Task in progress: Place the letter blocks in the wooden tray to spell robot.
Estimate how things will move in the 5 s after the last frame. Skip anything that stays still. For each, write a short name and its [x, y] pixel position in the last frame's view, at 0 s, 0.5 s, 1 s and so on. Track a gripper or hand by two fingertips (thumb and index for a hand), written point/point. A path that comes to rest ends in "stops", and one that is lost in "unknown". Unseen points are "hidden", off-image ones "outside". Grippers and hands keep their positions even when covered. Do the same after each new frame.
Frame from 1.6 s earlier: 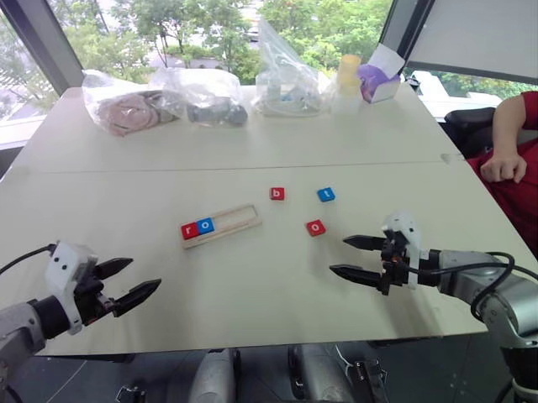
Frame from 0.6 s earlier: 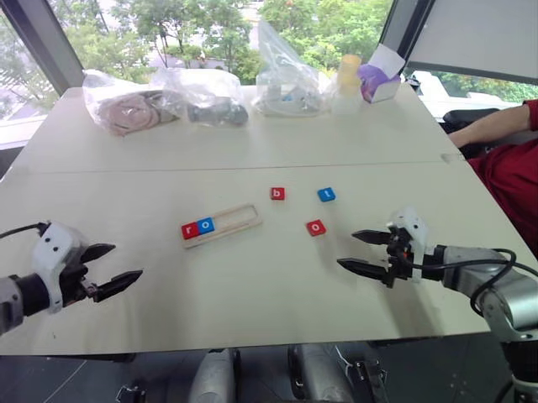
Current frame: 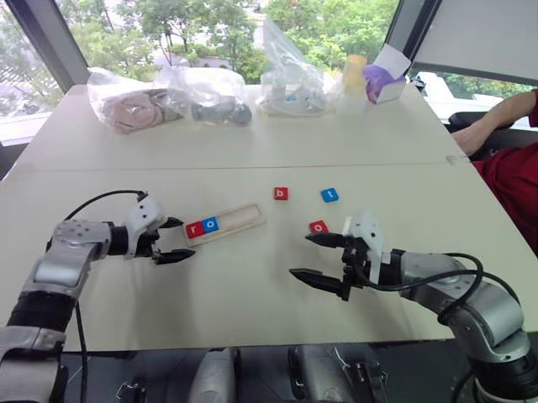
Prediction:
wooden tray: [224, 225] [237, 232] [250, 240] [258, 246] [255, 246] [251, 246] stops
red r block: [194, 230] [206, 235] [219, 240] [227, 244] [224, 244] [220, 244] stops
blue o block: [210, 225] [223, 232] [235, 238] [244, 243] [240, 243] [237, 243] stops
red b block: [281, 194] [281, 195] [281, 196] [279, 196] [275, 195] [270, 194] [307, 210] [359, 232] [358, 235] [356, 239] [352, 240]
blue t block: [330, 195] [330, 196] [330, 197] [327, 197] [324, 197] [320, 196] stops
left gripper: [184, 222]/[196, 252] [202, 225]/[209, 255] [220, 227]/[223, 259] [232, 229]/[232, 262] [210, 223]/[219, 255] [188, 218]/[207, 248] [206, 216]/[223, 248] [232, 215]/[245, 251] [238, 221]/[248, 260] [244, 228]/[250, 269] [241, 233]/[249, 275]
right gripper: [304, 237]/[288, 270] [321, 239]/[302, 269] [337, 242]/[315, 268] [349, 236]/[324, 257] [316, 215]/[295, 231] [282, 195]/[266, 204] [314, 208]/[298, 212] [367, 228]/[350, 232] [369, 228]/[354, 245] [372, 228]/[359, 258] [352, 233]/[346, 248]
human hand: [459, 148]/[450, 143] [482, 174]/[473, 174] [505, 200]/[496, 205] [527, 211]/[519, 221] [532, 189]/[526, 199] [536, 166]/[532, 177] [536, 161]/[533, 172] stops

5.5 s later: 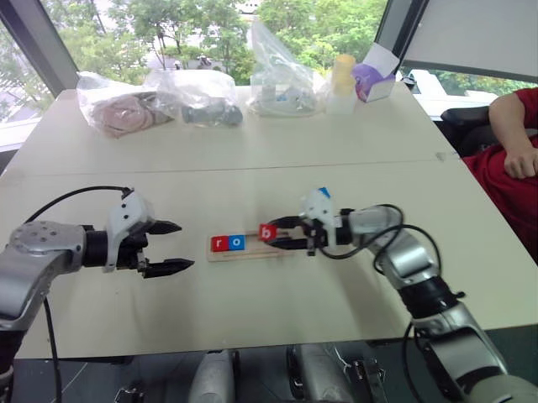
red b block: [267, 233] [259, 239] [255, 240] [254, 240] [255, 240] [254, 240] [250, 241] stops
red o block: hidden hidden hidden hidden [316, 229] [314, 229] [309, 228] [313, 228] [329, 229] [346, 231] [350, 233]
left gripper: [182, 228]/[195, 262] [184, 230]/[198, 263] [186, 230]/[200, 264] [187, 230]/[202, 263] [188, 229]/[205, 262] [202, 226]/[218, 260] [217, 221]/[232, 254] [221, 220]/[235, 255] [222, 224]/[233, 260] [223, 228]/[230, 266] [214, 231]/[222, 268]
right gripper: [267, 223]/[266, 243] [259, 229]/[258, 248] [255, 230]/[254, 248] [257, 219]/[255, 242] [264, 202]/[259, 232] [289, 194]/[276, 221] [304, 211]/[290, 227] [319, 222]/[306, 234] [340, 225]/[328, 247] [361, 229]/[350, 259] [354, 224]/[346, 250]

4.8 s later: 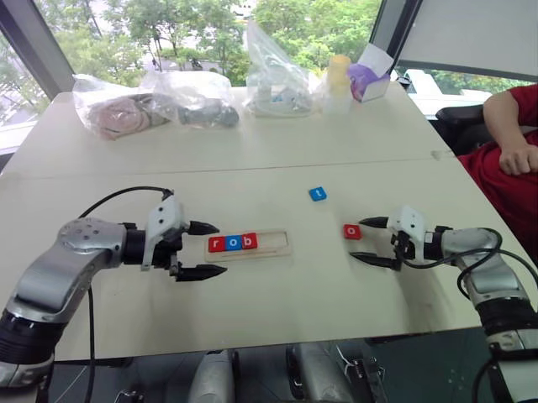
red o block: [352, 232] [346, 234] [282, 230] [266, 235] stops
blue t block: [318, 194] [316, 195] [317, 194] [315, 193] [315, 193] [315, 193] [315, 193] hidden [314, 192] [315, 192] [339, 211]
left gripper: [220, 231]/[227, 269] [204, 232]/[214, 268] [195, 230]/[204, 266] [199, 233]/[211, 269] [199, 234]/[212, 270] [202, 232]/[214, 267] [203, 232]/[217, 267] [207, 228]/[220, 264] [235, 195]/[250, 228] [238, 198]/[253, 232] [246, 208]/[260, 243]
right gripper: [358, 222]/[349, 254] [348, 227]/[343, 243] [283, 222]/[281, 240] [267, 226]/[266, 244] [263, 228]/[261, 247] [266, 229]/[264, 247] [259, 228]/[258, 252] [274, 196]/[268, 228] [319, 182]/[300, 198] [319, 184]/[306, 196] [347, 203]/[331, 207]

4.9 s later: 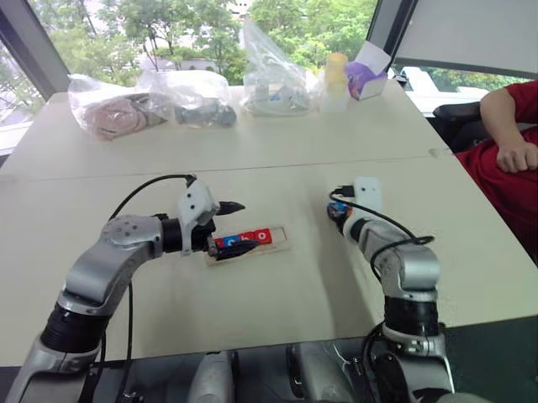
blue t block: [338, 208] [343, 220] [345, 225] [346, 226] [320, 229] [292, 230] [280, 231] [274, 233] stops
left gripper: [245, 207]/[260, 243] [248, 209]/[260, 243] [240, 218]/[249, 257] [230, 220]/[240, 262] [216, 223]/[227, 264] [207, 230]/[220, 270] [210, 231]/[224, 270] [212, 229]/[225, 267] [212, 231]/[226, 269] [207, 232]/[222, 269] [205, 230]/[220, 266]
right gripper: [344, 206]/[329, 210] [359, 192]/[339, 198] [356, 200]/[342, 220] [347, 214]/[341, 238] [319, 220]/[317, 239] [290, 222]/[290, 240] [279, 222]/[279, 240] [273, 225]/[273, 242] [269, 221]/[270, 244] [277, 216]/[278, 243] [283, 209]/[281, 236]

